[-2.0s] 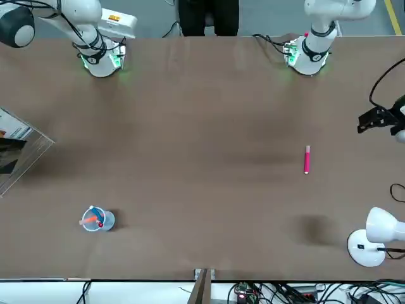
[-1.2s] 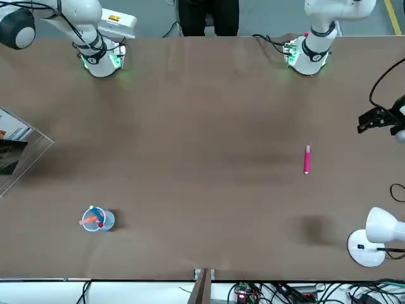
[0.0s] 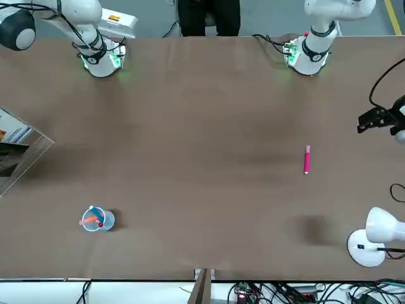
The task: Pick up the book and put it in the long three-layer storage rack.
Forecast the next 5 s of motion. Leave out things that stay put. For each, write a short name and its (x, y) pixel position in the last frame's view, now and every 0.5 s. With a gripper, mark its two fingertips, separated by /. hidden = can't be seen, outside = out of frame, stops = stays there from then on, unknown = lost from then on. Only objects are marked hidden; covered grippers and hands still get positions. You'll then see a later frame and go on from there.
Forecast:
right gripper: (358, 127)/(359, 133) (358, 127)/(359, 133) (358, 127)/(359, 133) (358, 127)/(359, 133) (358, 127)/(359, 133) (359, 128)/(360, 134) (359, 128)/(360, 134) (359, 128)/(360, 134) (360, 128)/(361, 134) (361, 128)/(362, 134) (366, 130)/(368, 136)

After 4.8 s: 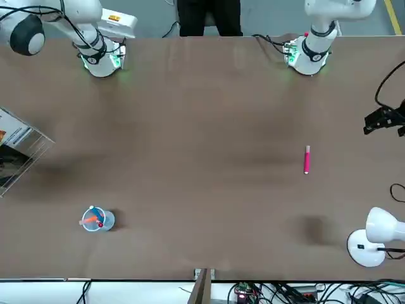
left gripper: outside (22, 172)/(21, 175) (36, 173)/(34, 177) (54, 175)/(51, 180) (72, 168)/(69, 174) (73, 153)/(72, 158) (64, 144)/(62, 149) (52, 138)/(50, 143) (41, 133)/(38, 137) (37, 132)/(35, 136) (36, 130)/(34, 135)
right gripper: (364, 129)/(366, 134) (370, 132)/(372, 138) (374, 133)/(376, 139) (377, 133)/(379, 139) stops

